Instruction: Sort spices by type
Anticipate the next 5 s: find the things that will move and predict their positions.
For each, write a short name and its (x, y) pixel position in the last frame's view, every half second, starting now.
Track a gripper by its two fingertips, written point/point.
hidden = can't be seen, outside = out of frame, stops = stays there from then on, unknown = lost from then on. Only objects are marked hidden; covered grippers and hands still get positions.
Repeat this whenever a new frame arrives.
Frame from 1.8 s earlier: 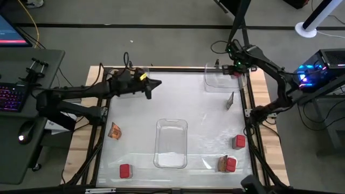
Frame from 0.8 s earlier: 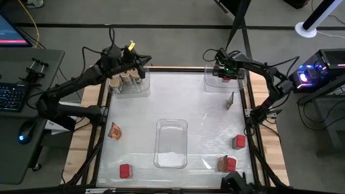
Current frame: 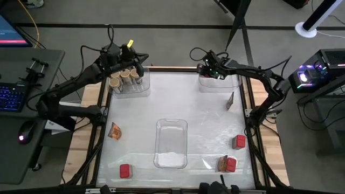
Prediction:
red-lidded spice jar: (208, 75) (209, 74) (224, 72) (225, 75) (224, 75) hidden hidden (224, 74) stops
robot's right gripper: (202, 73)/(207, 75) (204, 73)/(210, 75) (220, 73)/(227, 73) (221, 76)/(228, 76) (220, 75)/(228, 75) (223, 70)/(232, 70) (210, 99)/(219, 96) (233, 137)/(244, 134) (237, 144)/(248, 144) stops

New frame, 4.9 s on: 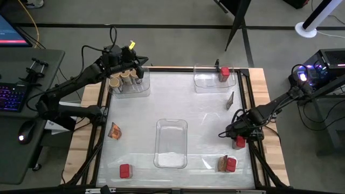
red-lidded spice jar: (238, 142) (235, 141) (229, 128) (216, 77) (217, 73) stops
robot's left gripper: (148, 58)/(148, 58) (148, 58)/(148, 58) (148, 58)/(148, 58) (149, 58)/(149, 58) (150, 59)/(150, 59) (150, 63)/(150, 63) stops
robot's right gripper: (235, 142)/(246, 143) (233, 143)/(244, 144) (222, 131)/(229, 132) (210, 76)/(217, 76) (213, 72)/(219, 71) (214, 74)/(220, 73) (213, 74)/(221, 73) (213, 71)/(221, 69) (210, 74)/(210, 74) (211, 71)/(211, 71) (214, 70)/(214, 70)

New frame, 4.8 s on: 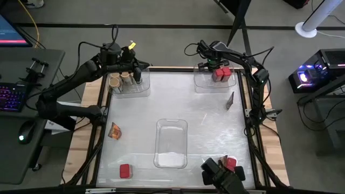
red-lidded spice jar: (230, 164) (230, 164) (230, 164) (230, 164) (230, 164) (230, 164) (228, 155) (227, 143) (223, 130) (214, 122) (214, 122)
robot's right gripper: (213, 70)/(213, 70) (212, 67)/(212, 67) (197, 82)/(197, 82) (220, 135)/(223, 134) (236, 163)/(245, 161) (235, 164)/(236, 164) (234, 164)/(235, 164) (241, 144)/(241, 144) (223, 127)/(223, 127) (217, 114)/(217, 114) (213, 120)/(221, 118)

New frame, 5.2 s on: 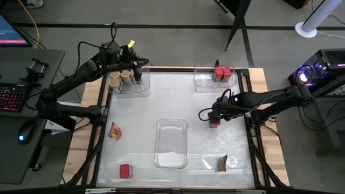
red-lidded spice jar: (214, 122) (214, 122) (212, 120) (211, 119) (210, 74) stops
robot's right gripper: (212, 120)/(223, 118) (209, 122)/(221, 120) (207, 122)/(218, 120) (199, 103)/(206, 103) (205, 72)/(212, 72) (206, 76)/(212, 76) (205, 75)/(214, 74) (205, 72)/(215, 70) (218, 81)/(222, 79) (225, 78)/(225, 78) (222, 77)/(222, 77)

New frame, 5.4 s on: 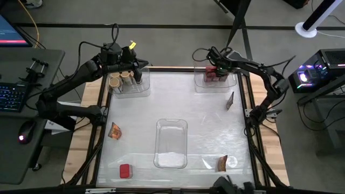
red-lidded spice jar: (126, 171) (126, 171) (126, 171) (126, 171) (126, 171) (126, 171) (126, 171) (126, 171) (131, 161) (143, 135) (154, 110)
robot's left gripper: (148, 62)/(148, 63) (149, 62)/(149, 62) (149, 64)/(150, 64) (149, 64)/(149, 65) (149, 66)/(149, 66) (143, 100)/(143, 100) (137, 126)/(137, 126) (120, 164)/(120, 164) (124, 176)/(124, 176) (144, 145)/(144, 145) (152, 110)/(152, 110)
robot's right gripper: (218, 76)/(218, 76) (197, 72)/(197, 72) (205, 73)/(205, 73) (204, 72)/(204, 72) (200, 83)/(200, 83) (199, 85)/(199, 85) (193, 100)/(193, 100) (194, 114)/(194, 114) (197, 110)/(197, 110) (202, 111)/(202, 111) (203, 111)/(203, 111)

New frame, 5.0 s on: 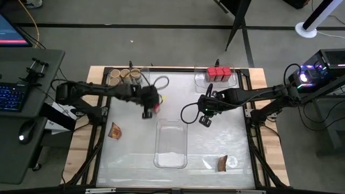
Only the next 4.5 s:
red-lidded spice jar: (155, 108) hidden (161, 102) (162, 100) (168, 102) (174, 105) stops
clear plastic bin: (171, 144) (174, 149) (178, 154) stops
robot's left gripper: (153, 107)/(153, 107) (170, 109)/(170, 109) (173, 99)/(173, 99) (158, 96)/(158, 96) (178, 102)/(178, 102) (160, 80)/(160, 80) (139, 74)/(139, 74) stops
robot's right gripper: (203, 111)/(203, 111) (196, 108)/(196, 108) (193, 99)/(193, 99) (194, 96)/(194, 96) (194, 95)/(194, 95) (184, 89)/(186, 88) (170, 101)/(179, 94) (170, 104)/(179, 97) (169, 105)/(178, 97) (173, 104)/(178, 100)

